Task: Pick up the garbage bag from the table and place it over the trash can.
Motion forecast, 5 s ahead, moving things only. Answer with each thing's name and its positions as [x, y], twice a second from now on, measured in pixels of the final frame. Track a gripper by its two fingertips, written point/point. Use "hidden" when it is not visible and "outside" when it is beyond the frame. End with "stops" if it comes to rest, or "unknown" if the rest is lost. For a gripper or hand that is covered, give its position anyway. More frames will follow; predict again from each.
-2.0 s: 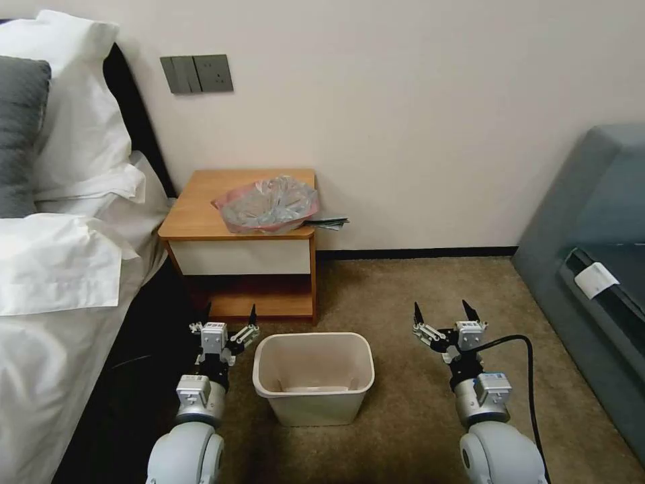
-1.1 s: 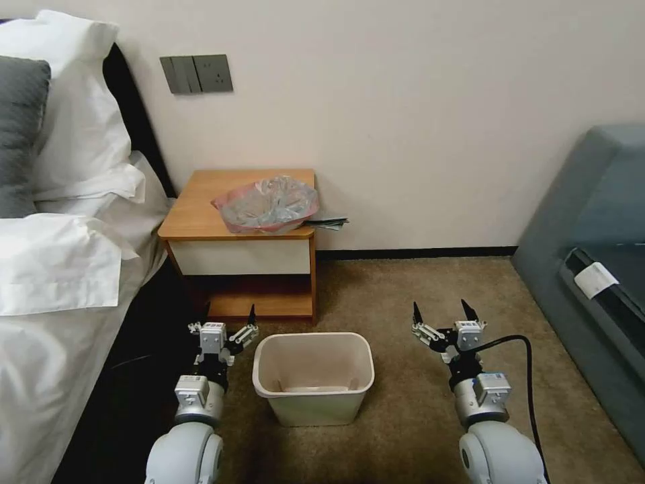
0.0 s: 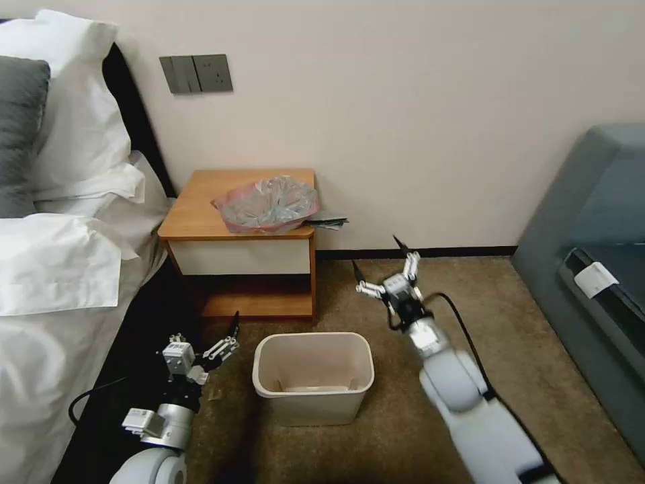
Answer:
gray garbage bag with red edge: [270, 205] [270, 205] [270, 205] [269, 209] [264, 232] [259, 255] [257, 295] [260, 366] [263, 371] [269, 367] [275, 363]
robot's left gripper: [195, 311]/[237, 312] [188, 315]/[232, 315] [185, 315]/[228, 313] [182, 316]/[225, 314] [180, 318]/[223, 314] [165, 323]/[209, 315] [149, 313]/[192, 301] [147, 304]/[190, 292] [168, 306]/[212, 298] [176, 311]/[221, 304] [194, 316]/[238, 317]
robot's right gripper: [392, 234]/[353, 259] [356, 210]/[337, 243] [333, 200]/[319, 233] [330, 209]/[324, 224] [324, 217]/[324, 217] [324, 232]/[324, 232] [322, 304]/[322, 304] [328, 351]/[328, 351] [338, 347]/[333, 361] [367, 338]/[356, 380] [401, 285]/[376, 332]

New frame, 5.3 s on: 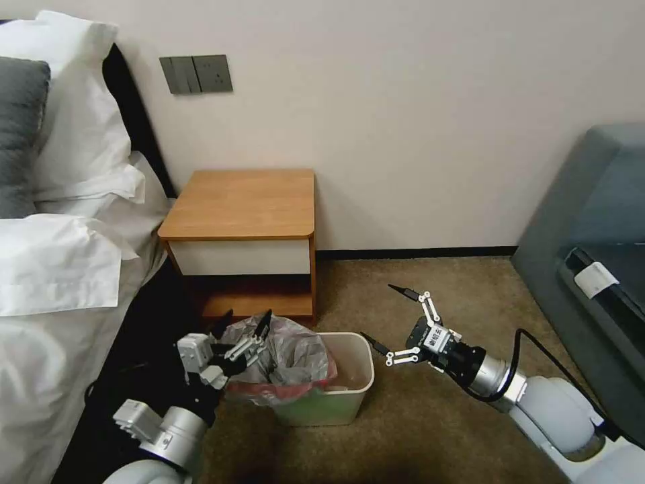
gray garbage bag with red edge: [279, 361] [276, 368] [275, 372] [277, 372] [279, 371] [281, 367] [278, 370] [263, 354] [253, 337] [252, 331] [253, 330]
beige trash can: [313, 378] [313, 378] [313, 378] [313, 378] [313, 378] [312, 376] [307, 384] [296, 355] [288, 332] [285, 325] [285, 325]
robot's left gripper: [231, 309]/[269, 309] [236, 363]/[271, 355] [227, 374]/[262, 365] [239, 372]/[271, 369] [240, 369]/[271, 365] [256, 365]/[271, 363] [256, 371]/[260, 371] [240, 354]/[245, 353] [227, 319]/[232, 319] [229, 312]/[234, 312] [230, 309]/[235, 309]
robot's right gripper: [392, 288]/[365, 334] [387, 293]/[360, 340] [392, 295]/[364, 341] [390, 297]/[361, 344] [389, 299]/[360, 346] [389, 299]/[360, 347] [387, 298]/[358, 346] [388, 284]/[350, 325] [337, 303]/[295, 326] [318, 309]/[278, 321] [310, 305]/[283, 311]

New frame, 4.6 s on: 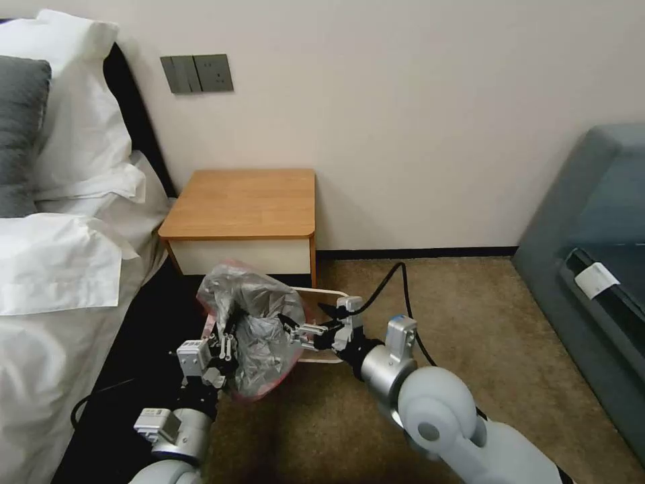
gray garbage bag with red edge: [252, 330] [254, 330] [254, 331] [260, 331] [278, 327] [287, 327] [286, 321] [282, 313] [271, 310] stops
beige trash can: [284, 325] [285, 326] [285, 327] [286, 329] [287, 330] [287, 328] [285, 321] [282, 312] [270, 308] stops
robot's left gripper: [228, 311]/[233, 310] [230, 309]/[235, 309] [229, 313]/[234, 312] [227, 316]/[231, 316] [227, 317]/[232, 316] [227, 313]/[232, 313] [223, 307]/[227, 306] [223, 306]/[227, 304] [215, 305]/[219, 303] stops
robot's right gripper: [320, 306]/[280, 317] [310, 305]/[283, 311] [294, 306]/[292, 307] [306, 292]/[305, 293] [341, 284]/[340, 284] [365, 294]/[365, 294] [373, 305]/[355, 314] [384, 308]/[350, 329] [388, 323]/[350, 342] [346, 340]/[315, 335] [335, 334]/[322, 332]

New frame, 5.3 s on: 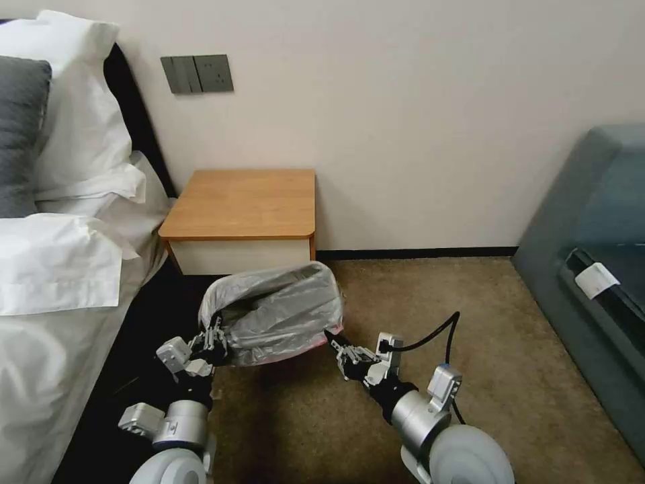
gray garbage bag with red edge: [271, 314] [274, 313] [279, 309] [281, 305] [280, 316] [279, 328] [281, 332] [284, 333] [291, 334] [301, 347] [311, 363]
beige trash can: [271, 311] [272, 310] [278, 306] [280, 304] [280, 315] [279, 326] [281, 329] [284, 330] [291, 331] [301, 344] [311, 360]
robot's left gripper: [214, 308]/[218, 306] [214, 308]/[218, 306] [220, 306]/[223, 303] [220, 306]/[223, 303] [212, 308]/[216, 306] [224, 313]/[228, 312] [230, 309]/[235, 308] [231, 310]/[236, 310] [243, 309]/[248, 309] [239, 315]/[244, 314] [253, 331]/[257, 329]
robot's right gripper: [330, 334]/[328, 334] [333, 329]/[333, 329] [341, 339]/[341, 339] [349, 342]/[348, 342] [389, 341]/[369, 348] [355, 274]/[338, 293] [302, 317]/[302, 317] [283, 327]/[283, 327] [274, 331]/[274, 332] [277, 325]/[277, 325] [317, 314]/[316, 315]

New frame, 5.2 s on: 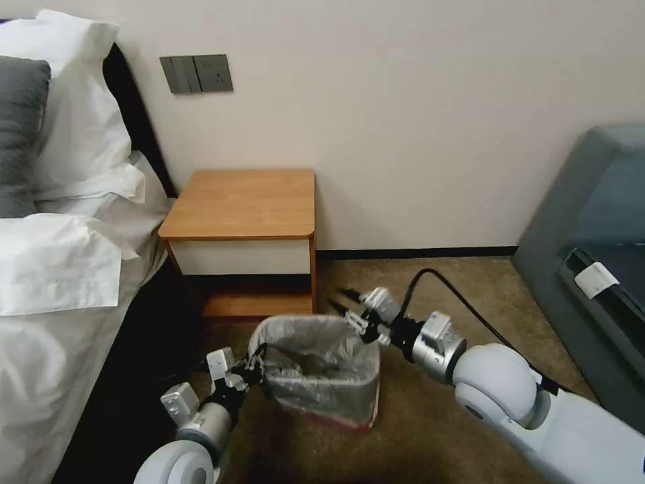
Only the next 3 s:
gray garbage bag with red edge: [315, 369] [319, 392] stops
beige trash can: [314, 366] [319, 388] stops
robot's left gripper: [261, 343]/[264, 341] [267, 362]/[270, 360] [257, 366]/[277, 358] [222, 337]/[260, 330] [209, 319]/[251, 319] stops
robot's right gripper: [339, 292]/[330, 302] [354, 277]/[323, 299] [353, 284]/[316, 311] [367, 292]/[327, 313] [415, 304]/[368, 311] [419, 311]/[372, 318] [418, 311]/[371, 318]

